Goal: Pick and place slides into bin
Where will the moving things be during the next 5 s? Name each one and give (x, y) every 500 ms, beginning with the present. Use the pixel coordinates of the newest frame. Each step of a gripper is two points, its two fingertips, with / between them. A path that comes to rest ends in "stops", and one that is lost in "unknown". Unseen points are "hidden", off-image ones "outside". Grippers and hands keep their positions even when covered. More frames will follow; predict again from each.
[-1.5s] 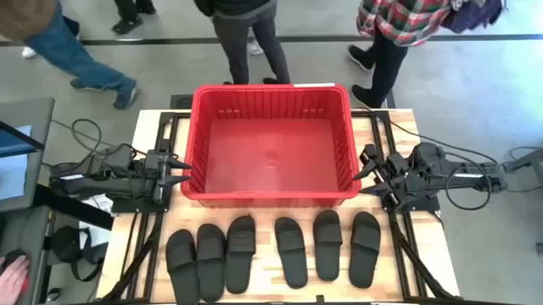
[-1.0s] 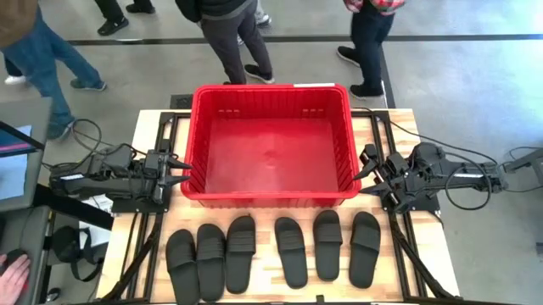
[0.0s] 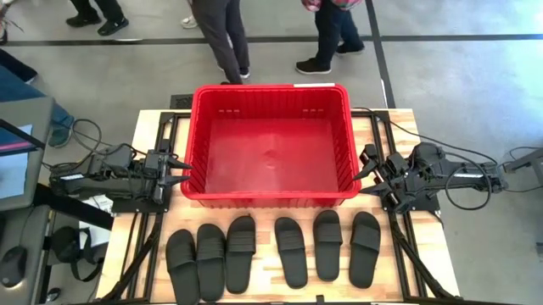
robot's left gripper: (194, 168)/(193, 177) (194, 168)/(193, 177) (194, 166)/(192, 172) (191, 155)/(188, 159) (197, 171)/(190, 175) (189, 188)/(177, 192) (213, 211)/(199, 219) (258, 237)/(251, 245) (242, 247)/(241, 254) (225, 264)/(225, 268) (202, 263)/(202, 266)
robot's right gripper: (359, 191)/(352, 180) (359, 191)/(352, 180) (358, 190)/(352, 180) (374, 179)/(364, 171) (381, 155)/(372, 148) (374, 152)/(365, 145) (376, 164)/(365, 155) (392, 185)/(378, 175) (417, 193)/(401, 184) (405, 197)/(390, 187) (395, 190)/(382, 178)

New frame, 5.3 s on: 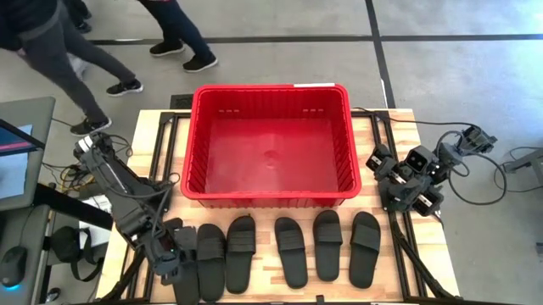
robot's left gripper: (187, 261)/(187, 262) (177, 262)/(177, 264) (182, 270)/(182, 272) (183, 270)/(183, 273) (182, 266)/(185, 276) (182, 263)/(185, 272) (181, 264)/(185, 273) (181, 272)/(184, 280) (183, 268)/(185, 277) (178, 259)/(181, 267) (176, 249)/(180, 258)
robot's right gripper: (390, 189)/(377, 178) (386, 191)/(374, 180) (384, 193)/(373, 182) (378, 198)/(367, 186) (379, 198)/(368, 186) (380, 197)/(369, 185) (381, 196)/(370, 184) (371, 198)/(361, 187) (369, 199)/(359, 187) (372, 202)/(361, 191) (372, 202)/(361, 191)

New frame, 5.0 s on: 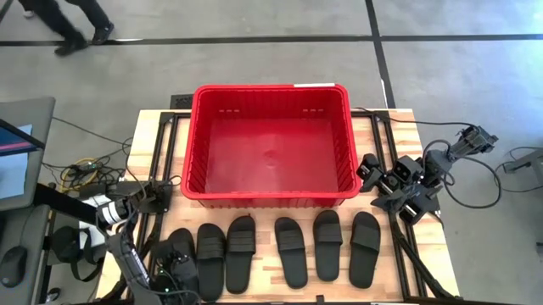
black slide sandal: (182, 266) (181, 263) (178, 269) (175, 275) (181, 274) (202, 250) (224, 193) (234, 133) (227, 114) (231, 125) (228, 135)
robot's left gripper: (176, 249)/(180, 258) (176, 251)/(177, 252) (178, 256)/(178, 256) (171, 256)/(171, 256) (179, 253)/(179, 253) (207, 225)/(207, 225) (222, 163)/(222, 163) (230, 109)/(230, 109) (227, 95)/(227, 95) (231, 106)/(231, 106) (230, 118)/(230, 118)
robot's right gripper: (372, 202)/(361, 191) (372, 202)/(361, 191) (372, 202)/(361, 191) (371, 203)/(360, 191) (371, 203)/(360, 191) (370, 200)/(359, 189) (370, 200)/(359, 189) (374, 194)/(363, 183) (368, 176)/(359, 165) stops

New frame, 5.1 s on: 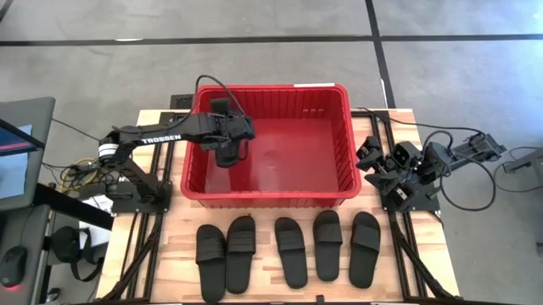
black slide sandal: (227, 137) (225, 140) (223, 139) (224, 134) (222, 130) (219, 129) (219, 127) (219, 132) (219, 138) (220, 142) (221, 145)
robot's left gripper: (229, 121)/(229, 121) (228, 129)/(228, 129) (226, 128)/(226, 128) (226, 123)/(226, 123) (225, 121)/(225, 121) (221, 121)/(221, 121) (221, 119)/(221, 119) (221, 119)/(221, 122) (221, 121)/(222, 127) (220, 123)/(222, 132) (220, 127)/(221, 137)

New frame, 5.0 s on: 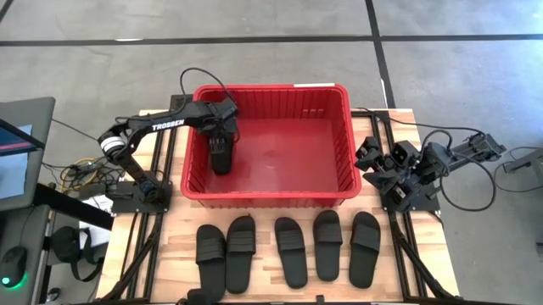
black slide sandal: (210, 263) (210, 263) (210, 263) (210, 263) (210, 263) (210, 263) (210, 263) (210, 263) (211, 264) (211, 274) (211, 282)
robot's left gripper: (220, 127)/(221, 137) (217, 119)/(219, 131) (209, 145)/(213, 158) (216, 203)/(218, 216) (219, 240)/(221, 255) (216, 256)/(218, 270) (213, 251)/(216, 263) (211, 244)/(215, 255) (210, 245)/(211, 246) (213, 255)/(213, 255) (209, 256)/(209, 256)
robot's right gripper: (364, 175)/(356, 164) (362, 176)/(354, 165) (362, 177)/(353, 166) (365, 180)/(355, 169) (377, 182)/(367, 171) stops

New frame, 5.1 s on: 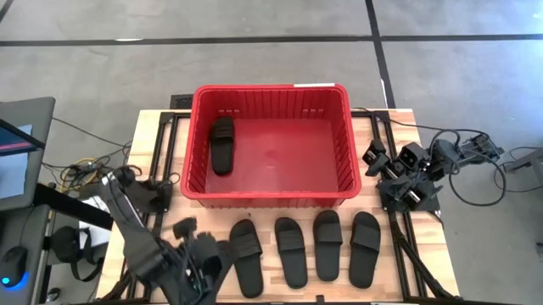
black slide sandal: (211, 280) (241, 212) (241, 136) (247, 126) (249, 134) (249, 135) (249, 137) (247, 138) (245, 140) (243, 142) (243, 144)
robot's left gripper: (213, 250)/(213, 250) (241, 185)/(241, 185) (242, 115)/(242, 116) (252, 108)/(252, 108) (252, 119)/(252, 119) (255, 123)/(255, 123) (255, 125)/(255, 126) (249, 122)/(249, 122) (245, 125)/(245, 126) (246, 126)/(247, 128) (245, 123)/(246, 131)
robot's right gripper: (377, 185)/(367, 174) (377, 185)/(367, 174) (375, 182)/(366, 171) (374, 181)/(365, 170) (370, 176)/(361, 165) (368, 171)/(360, 161) (362, 173)/(354, 163) stops

